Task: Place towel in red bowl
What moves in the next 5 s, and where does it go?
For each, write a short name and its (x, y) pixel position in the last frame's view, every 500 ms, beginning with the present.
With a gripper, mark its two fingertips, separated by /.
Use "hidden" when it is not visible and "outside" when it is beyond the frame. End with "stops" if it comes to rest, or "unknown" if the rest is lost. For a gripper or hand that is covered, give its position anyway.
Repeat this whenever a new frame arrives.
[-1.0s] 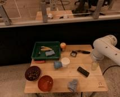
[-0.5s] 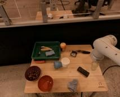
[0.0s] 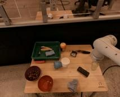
gray-blue towel: (73, 86) (73, 86) (73, 86) (73, 86) (73, 86) (73, 86) (73, 86) (73, 86) (73, 86) (72, 85) (71, 84)
robot's right gripper: (93, 70)/(89, 57) (93, 70)/(89, 57) (93, 70)/(89, 57) (93, 70)/(89, 57) (90, 74)/(86, 60) (80, 87)/(73, 72) (79, 90)/(71, 75) (76, 92)/(68, 77) (75, 93)/(67, 80) (72, 91)/(68, 83) (70, 87)/(70, 86)

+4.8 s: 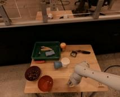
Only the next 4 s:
gray-blue towel: (71, 83) (71, 84) (67, 80) (64, 76) (59, 79) (50, 83) (44, 85) (42, 86) (43, 87)
robot's right gripper: (71, 89)/(69, 85) (70, 87)/(69, 86) (65, 82)/(65, 81) (61, 78)/(61, 77) (56, 81)/(56, 80) (46, 88)/(45, 87) (42, 92)/(37, 86) (45, 95)/(34, 83) (46, 94)/(36, 82)

